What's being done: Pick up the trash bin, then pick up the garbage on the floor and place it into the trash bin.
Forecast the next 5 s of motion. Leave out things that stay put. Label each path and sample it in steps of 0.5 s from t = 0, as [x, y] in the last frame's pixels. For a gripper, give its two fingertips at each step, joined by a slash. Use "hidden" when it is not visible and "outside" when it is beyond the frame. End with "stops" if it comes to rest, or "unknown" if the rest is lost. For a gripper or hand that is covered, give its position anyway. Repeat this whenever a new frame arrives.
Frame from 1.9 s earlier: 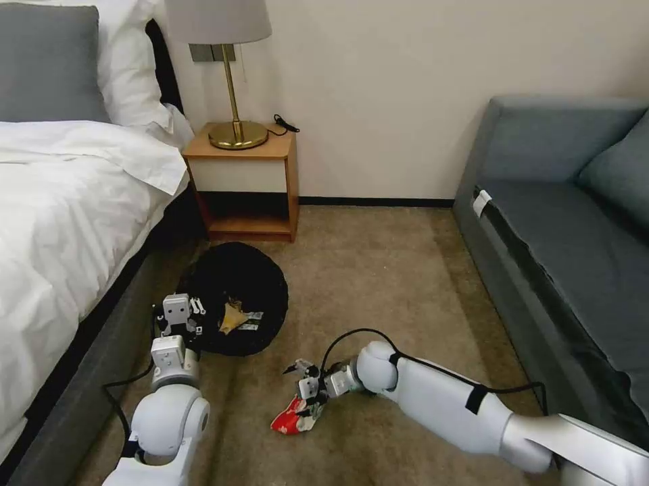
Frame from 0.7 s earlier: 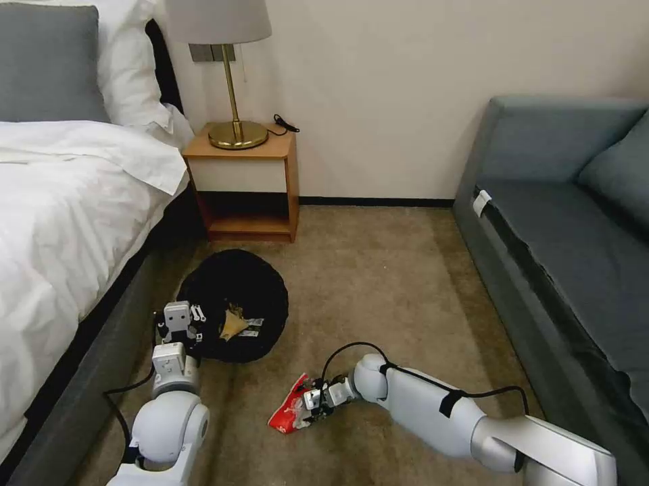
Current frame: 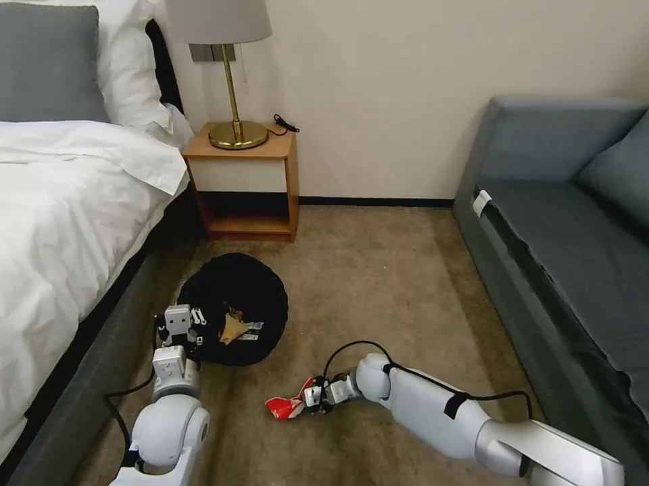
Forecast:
trash bin with black liner: [231, 310] [228, 315] [236, 315] [243, 315] [250, 312] [261, 314] [261, 320] [253, 320] [241, 323] stops
red and white snack wrapper: [290, 402] [296, 369] [310, 308] [323, 248] [270, 288] [270, 302] [255, 328] [246, 328] [237, 330] stops
robot's left gripper: [189, 295]/[191, 294] [185, 299]/[188, 299] [186, 302]/[188, 302] [201, 297]/[204, 297] [210, 293]/[213, 293] [219, 294]/[221, 294] [219, 299]/[221, 299] [208, 299]/[211, 299] [203, 301]/[205, 301] stops
robot's right gripper: [299, 401]/[299, 402] [302, 372]/[303, 372] [359, 291]/[359, 291] [331, 257]/[331, 257] [273, 298]/[273, 298] [283, 312]/[273, 316] [303, 307]/[273, 321] [330, 301]/[294, 317] [404, 340]/[376, 362] [399, 358]/[378, 388] [389, 363]/[372, 395]

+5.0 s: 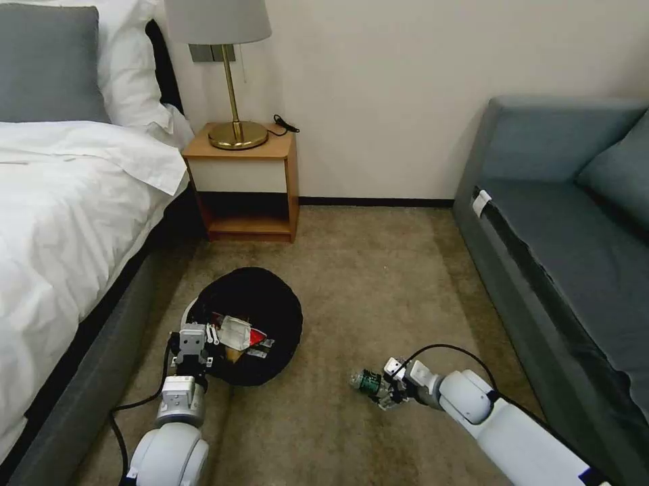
trash bin with black liner: [242, 326] [244, 323] [244, 324] [243, 327] [242, 329] [244, 330] [249, 331] [250, 333] [255, 331] stops
red and white snack wrapper: [238, 333] [241, 331] [241, 331] [240, 334] [239, 336] [241, 337] [246, 337] stops
plastic bottle with green label: [378, 385] [378, 385] [378, 386] [379, 389] [375, 379] [352, 343] [316, 300] [288, 283] [279, 316] [276, 317] [271, 316]
robot's left gripper: [205, 306]/[207, 306] [207, 303]/[210, 303] [206, 303]/[208, 303] [206, 305]/[208, 306] [205, 309]/[207, 309] [206, 309]/[208, 309] [211, 309]/[213, 309] [213, 311]/[216, 311] [215, 309]/[218, 309] [220, 311]/[222, 311] [213, 309]/[215, 309]
robot's right gripper: [389, 363]/[372, 395] [381, 365]/[365, 398] [372, 361]/[357, 391] [365, 374]/[355, 395] [364, 373]/[358, 382] [344, 325]/[337, 332] [311, 278]/[303, 284] [287, 255]/[280, 258] [284, 298]/[271, 305] [298, 302]/[271, 320] [337, 270]/[308, 282]

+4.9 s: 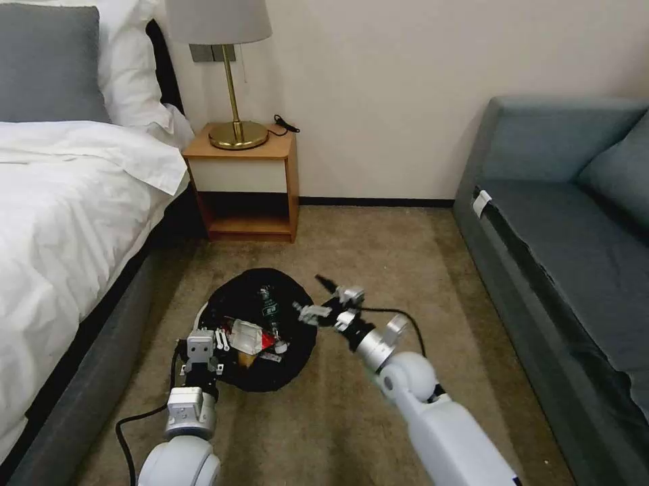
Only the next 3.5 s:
trash bin with black liner: [256, 330] [259, 324] [252, 329] [252, 341] [248, 345] stops
red and white snack wrapper: [249, 337] [255, 338] [253, 343] [251, 351] stops
plastic bottle with green label: [272, 317] [270, 313] [262, 324] [260, 339] [253, 341] stops
robot's left gripper: [214, 309]/[217, 309] [211, 311]/[213, 310] [201, 324]/[203, 323] [207, 334]/[209, 332] [184, 345]/[205, 330] [159, 326]/[204, 311] [170, 305]/[222, 301] [189, 301]/[242, 302]
robot's right gripper: [321, 275]/[292, 290] [386, 277]/[355, 284] [404, 282]/[373, 288] [407, 284]/[375, 289] [405, 285]/[374, 290] [414, 286]/[381, 292] [419, 291]/[385, 293] [420, 301]/[386, 301]

